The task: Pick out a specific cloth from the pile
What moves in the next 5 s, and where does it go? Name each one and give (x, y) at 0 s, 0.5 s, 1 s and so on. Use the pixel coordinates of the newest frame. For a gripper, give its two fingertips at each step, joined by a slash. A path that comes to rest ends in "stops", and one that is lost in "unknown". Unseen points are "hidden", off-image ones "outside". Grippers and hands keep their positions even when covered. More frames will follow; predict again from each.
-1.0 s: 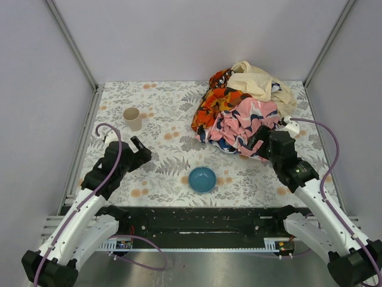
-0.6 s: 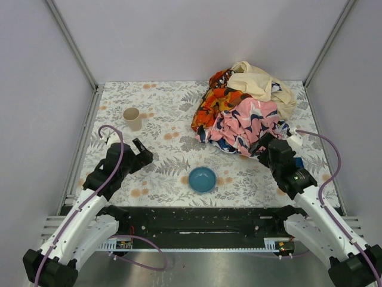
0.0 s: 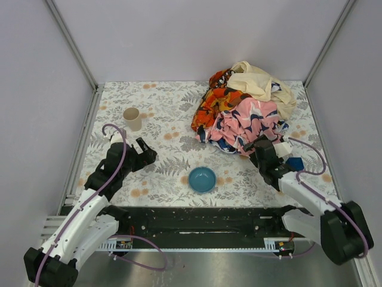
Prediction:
plain yellow cloth: hidden hidden hidden (230, 125) (231, 124) (231, 124) (233, 124) (233, 125) (222, 113) (187, 104) (148, 148)
pink patterned cloth: (242, 126) (242, 121) (238, 109) (224, 75) (223, 66) (223, 68) (222, 70) (222, 70) (225, 69) (226, 72) (230, 77)
orange patterned cloth: (217, 102) (217, 101) (215, 102) (210, 108) (209, 106) (206, 104) (206, 104) (206, 104) (207, 106) (209, 110) (208, 110)
cream cloth: (263, 87) (262, 87) (262, 88) (261, 94) stops
blue and white patterned cloth: (240, 135) (239, 132) (238, 123) (237, 96) (235, 89) (236, 90) (236, 91) (237, 92) (242, 96) (244, 98) (249, 99)
left gripper: (139, 139)/(155, 154) (139, 139)/(155, 154) (142, 136)/(158, 152) (152, 125)/(166, 142) (204, 107)/(208, 127) (238, 110)/(237, 131) (240, 114)/(239, 133) (233, 125)/(230, 134) (219, 110)/(217, 118) (182, 114)/(181, 122) (149, 142)/(149, 151)
right gripper: (245, 148)/(252, 160) (235, 137)/(241, 148) (236, 123)/(239, 131) (239, 76)/(241, 82) (239, 70)/(241, 75) (239, 72)/(241, 78) (238, 74)/(241, 81) (237, 76)/(241, 83) (238, 78)/(244, 86) (244, 83)/(252, 93) (257, 98)/(267, 106)

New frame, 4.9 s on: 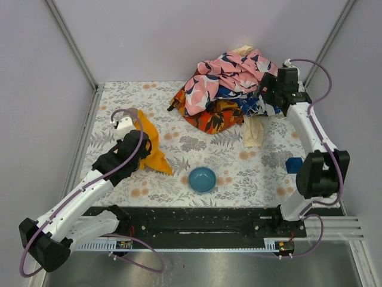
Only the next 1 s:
plain yellow cloth: (149, 145) (144, 160) (144, 161)
left gripper: (149, 143)/(149, 150) (146, 138)/(153, 155) (128, 135)/(145, 148)
right gripper: (256, 91)/(266, 100) (263, 127)/(274, 134) (263, 140)/(275, 149)

